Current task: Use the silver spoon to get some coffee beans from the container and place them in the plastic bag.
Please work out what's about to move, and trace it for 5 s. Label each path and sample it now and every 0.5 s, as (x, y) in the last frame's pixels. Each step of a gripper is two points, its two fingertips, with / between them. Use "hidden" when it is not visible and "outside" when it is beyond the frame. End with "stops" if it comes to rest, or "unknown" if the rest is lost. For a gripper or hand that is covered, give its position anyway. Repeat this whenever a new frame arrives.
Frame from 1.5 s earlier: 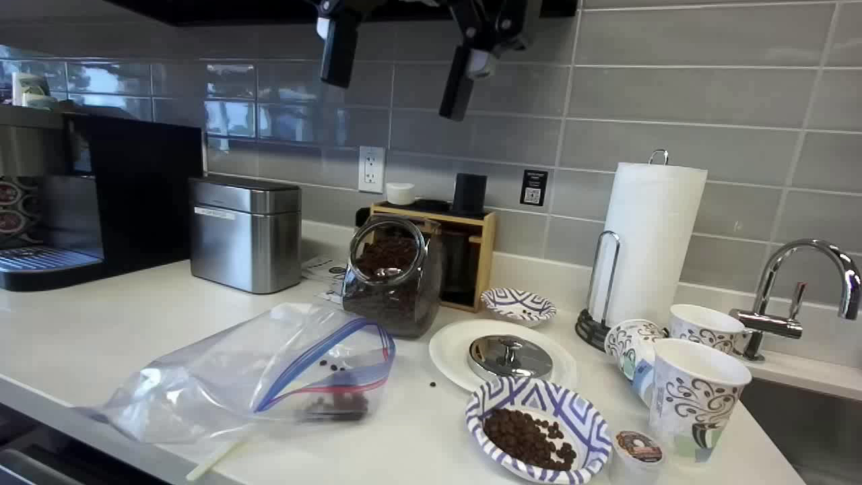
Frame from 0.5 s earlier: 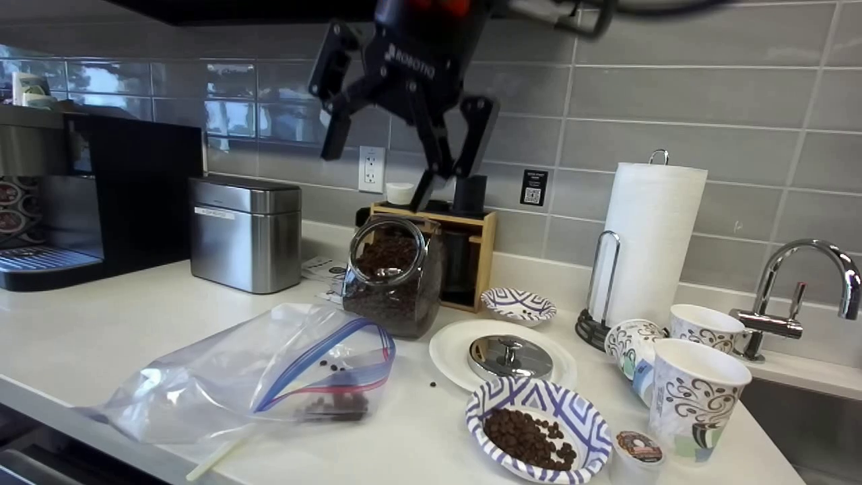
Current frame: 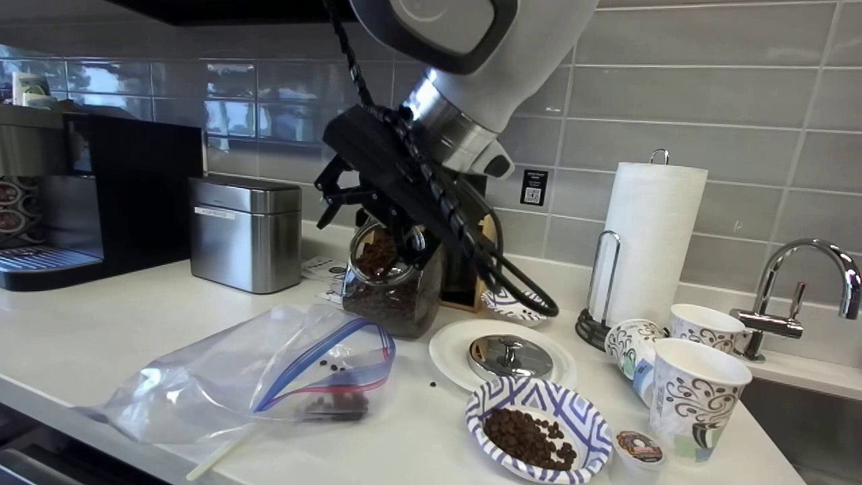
gripper: (381, 271)/(325, 227) (377, 288)/(332, 240) (383, 293)/(344, 243) (384, 295)/(350, 244) (378, 297)/(348, 246) (374, 294)/(350, 250) (368, 288)/(350, 253) (366, 290)/(349, 256) (365, 294)/(349, 260) (355, 282)/(353, 278) (353, 281)/(352, 278)

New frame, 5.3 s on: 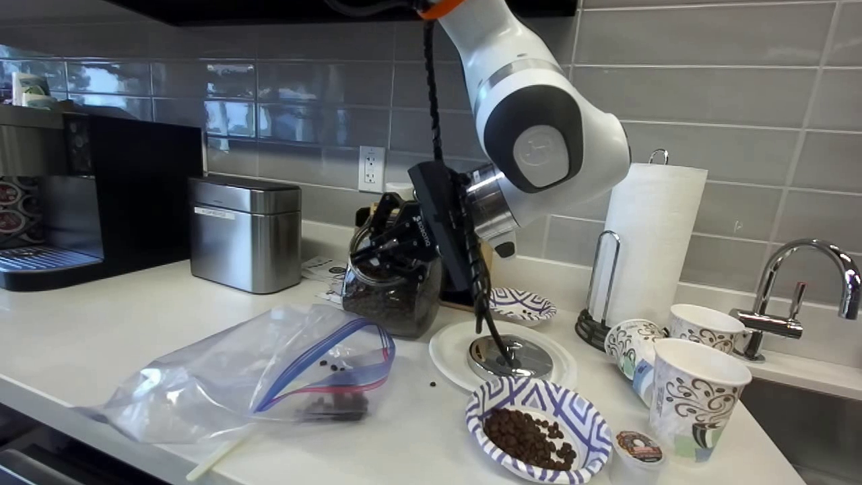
gripper: (356, 260)/(355, 258) (353, 244)/(352, 241) (356, 250)/(355, 248) (366, 266)/(365, 263) (373, 277)/(372, 275) (376, 278)/(374, 276) (371, 278)/(370, 276) (368, 277)/(367, 275) (358, 265)/(357, 262) (364, 257)/(363, 255) (365, 255)/(364, 253)

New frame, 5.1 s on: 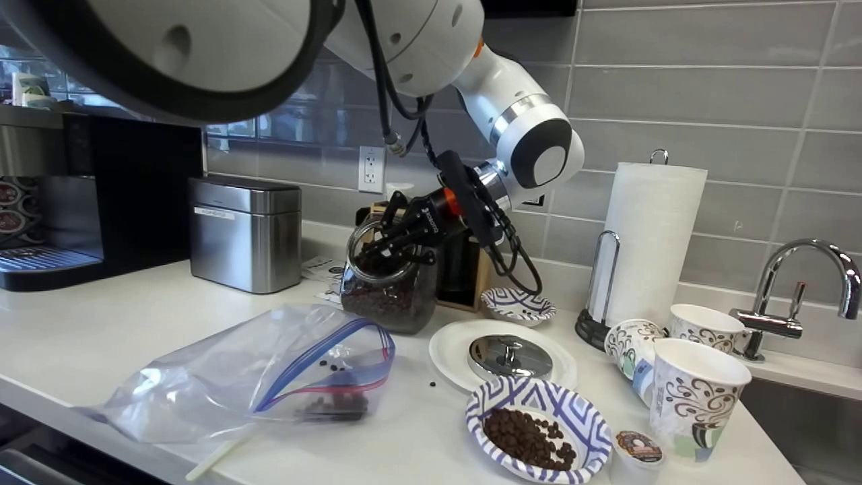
silver spoon: hidden (385, 255) (382, 247) (380, 243) (377, 259) (375, 289) (373, 299) (380, 311) (387, 318) (382, 325) (376, 332)
gripper: (366, 256)/(365, 253) (380, 258)/(379, 256) (376, 251)/(375, 248) (376, 245)/(375, 242) (374, 260)/(372, 257) (374, 302)/(372, 299) (365, 310)/(363, 307) (378, 325)/(375, 321) (399, 336)/(396, 334) (387, 340)/(384, 338) (383, 351)/(380, 349)

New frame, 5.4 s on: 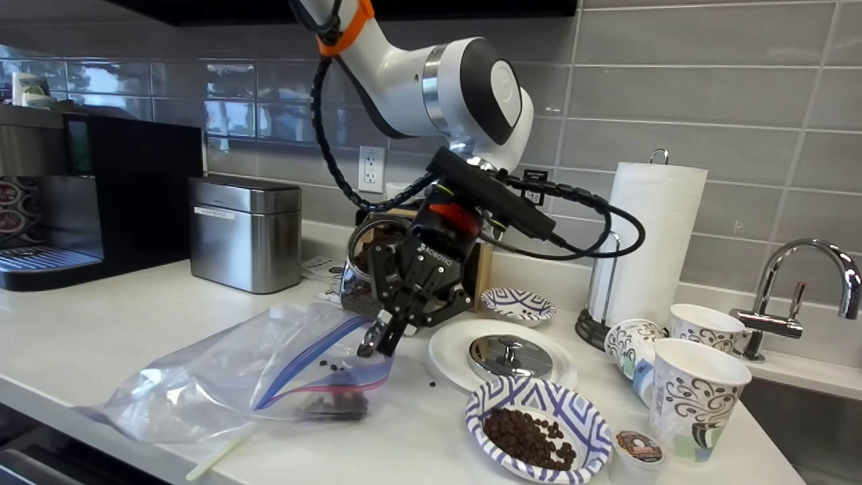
silver spoon: (373, 334) (373, 335) (376, 335) (376, 331) (377, 327) (377, 324) (378, 319) (382, 313) (387, 307) (387, 303) (375, 280)
gripper: (382, 354)/(379, 352) (378, 358)/(375, 357) (370, 359)/(366, 358) (366, 351)/(363, 351) (368, 347)/(365, 346) (368, 345)/(365, 345) (369, 338)/(366, 338) (375, 327)/(372, 327) (382, 318)/(379, 318) (384, 315)/(380, 316) (392, 301)/(388, 300)

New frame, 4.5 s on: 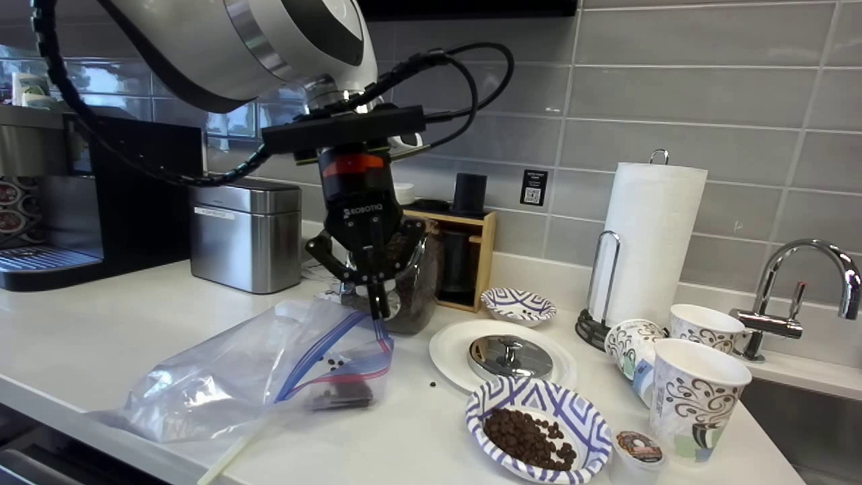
silver spoon: (388, 304) (376, 282) (364, 259) (352, 241) (357, 232) (361, 234) (366, 245) (369, 256) (371, 262) (375, 264) (378, 268)
gripper: (383, 315)/(380, 316) (392, 302)/(389, 302) (364, 271)/(361, 269) (339, 241)/(336, 239) (350, 234)/(348, 231) (351, 235)/(349, 232) (359, 248)/(358, 245) (362, 258)/(361, 256) (363, 267)/(362, 265) (363, 268)/(362, 265) (366, 269)/(362, 255)

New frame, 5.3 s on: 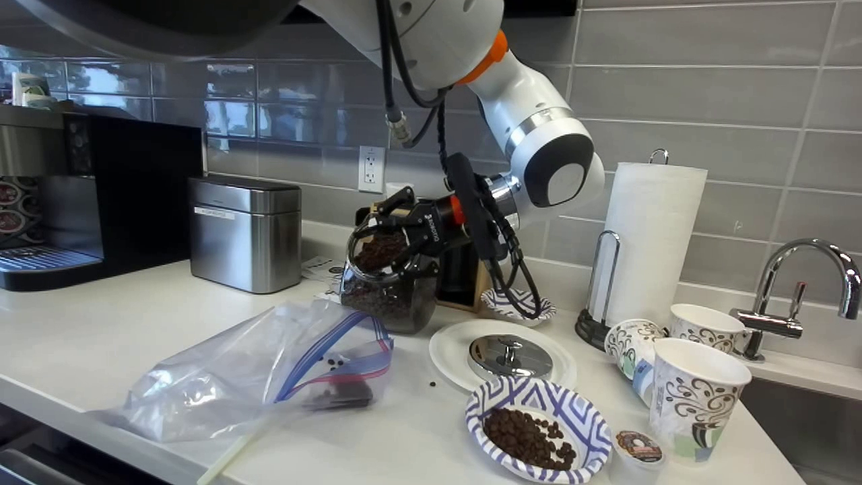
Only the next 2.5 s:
gripper: (365, 270)/(356, 239) (369, 274)/(353, 218) (394, 276)/(365, 225) (420, 283)/(377, 246) (419, 270)/(366, 239) (394, 263)/(332, 225)

